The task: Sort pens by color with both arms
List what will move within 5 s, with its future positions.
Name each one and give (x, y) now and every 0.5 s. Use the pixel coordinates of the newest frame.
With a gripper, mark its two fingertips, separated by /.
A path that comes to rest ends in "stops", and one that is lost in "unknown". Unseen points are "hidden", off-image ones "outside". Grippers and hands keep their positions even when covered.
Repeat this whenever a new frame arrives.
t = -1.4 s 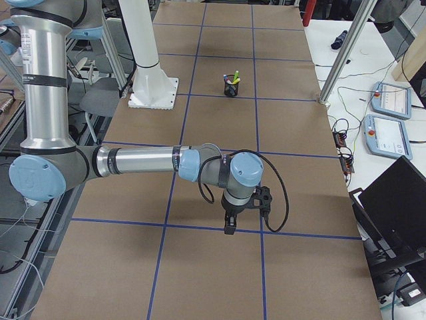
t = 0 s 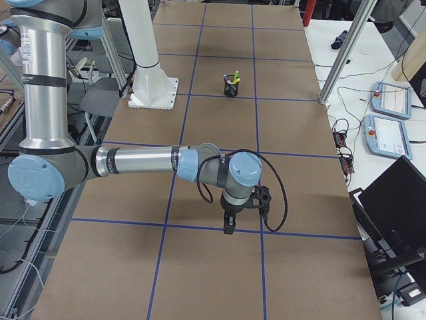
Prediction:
robot's left gripper: outside outside outside outside outside outside outside outside (264, 4)/(262, 9) (265, 10)/(263, 16) (264, 15)/(263, 21)
robot's right gripper: (228, 205)/(226, 229) (228, 204)/(227, 228) (228, 204)/(227, 228) (229, 203)/(228, 227) (230, 203)/(229, 227) (231, 202)/(230, 226) (237, 195)/(237, 218) (244, 175)/(249, 198) (254, 148)/(259, 169) (261, 112)/(266, 130) (249, 85)/(250, 100)

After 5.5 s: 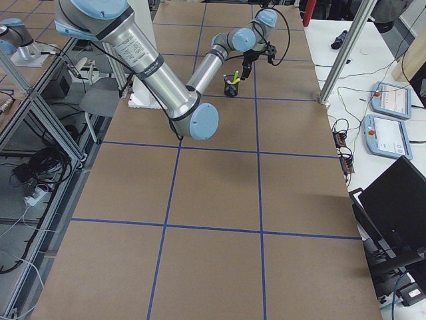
robot's left gripper: (263, 16)/(262, 23) (261, 24)/(260, 30) stops
robot's right gripper: (243, 67)/(242, 80) (242, 59)/(241, 70) (233, 63)/(234, 73) (232, 63)/(231, 73) (229, 68)/(228, 75) (229, 71)/(227, 78) (228, 73)/(227, 79) (227, 75)/(226, 79) (226, 75)/(225, 79) (225, 76)/(224, 79) (226, 73)/(226, 75)

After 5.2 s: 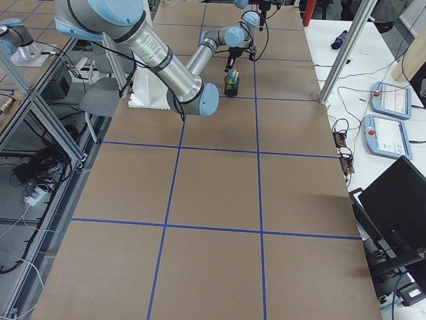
blue marker pen: (232, 78) (236, 65) (240, 52) (263, 57) (287, 67) (292, 90) (290, 98) (286, 102) (283, 106) stops
robot's left gripper: (261, 25)/(260, 31) (261, 25)/(260, 31) (262, 25)/(260, 31) (262, 25)/(261, 31) (263, 26)/(261, 32) (264, 26)/(263, 32) (264, 26)/(263, 32) (265, 26)/(263, 32) (266, 26)/(264, 32) (269, 25)/(268, 31) (269, 30)/(265, 35)
robot's right gripper: (226, 69)/(226, 71) (224, 55)/(224, 57) (230, 43)/(229, 45) (254, 46)/(254, 49) (278, 65)/(278, 67) (284, 90)/(285, 92) (279, 98)/(279, 100) (276, 101)/(277, 103) (276, 98)/(278, 104) (278, 87)/(282, 97) (286, 80)/(288, 93)

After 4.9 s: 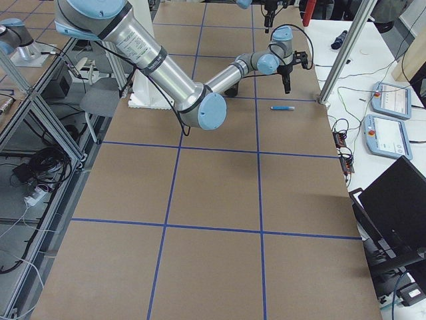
robot's left gripper: (270, 28)/(266, 34) (263, 39)/(256, 43) (262, 45)/(250, 48) (258, 53)/(242, 59) (252, 62)/(237, 67) (244, 70)/(229, 75) (239, 75)/(225, 79) (237, 77)/(225, 81) (235, 79)/(225, 82) (233, 81)/(225, 84) (232, 82)/(225, 84)
robot's right gripper: (285, 81)/(287, 93) (288, 79)/(286, 92) (285, 82)/(282, 96) (283, 88)/(278, 103) (283, 91)/(278, 106) (284, 92)/(279, 107) (283, 93)/(278, 108) stops

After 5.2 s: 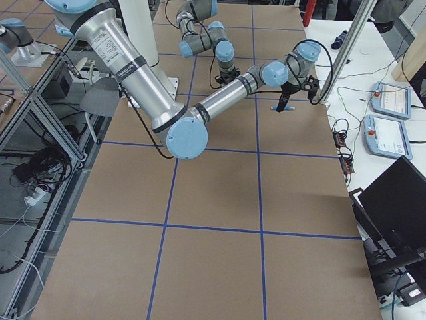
white marker with red cap: hidden hidden hidden hidden hidden hidden (238, 71) (246, 61) (253, 51) hidden hidden
robot's left gripper: (232, 82)/(225, 84) (233, 81)/(226, 84) (234, 81)/(228, 83) (234, 80)/(229, 82) (234, 80)/(231, 81) (236, 74)/(233, 75) (234, 59)/(231, 60) (237, 46)/(234, 47) (253, 43)/(250, 45) (273, 43)/(271, 45) (285, 53)/(284, 56)

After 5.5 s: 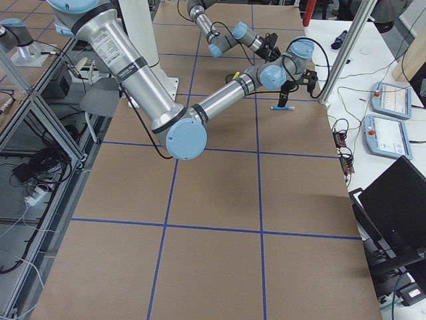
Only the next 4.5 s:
white marker with red cap: hidden hidden (290, 87) (285, 91) (280, 96) stops
robot's left gripper: (284, 67)/(284, 69) (285, 76)/(284, 79) (286, 79)/(286, 82) (286, 76)/(284, 85) (296, 61)/(292, 75) (310, 39)/(305, 51) (311, 23)/(307, 33) (308, 22)/(304, 32) stops
robot's right gripper: (282, 90)/(280, 106) (283, 90)/(280, 106) (283, 90)/(280, 106) (283, 90)/(280, 106) (283, 87)/(281, 103) (282, 83)/(280, 99) (271, 71)/(265, 85) (253, 69)/(246, 81) (241, 74)/(235, 86) (237, 77)/(232, 87)

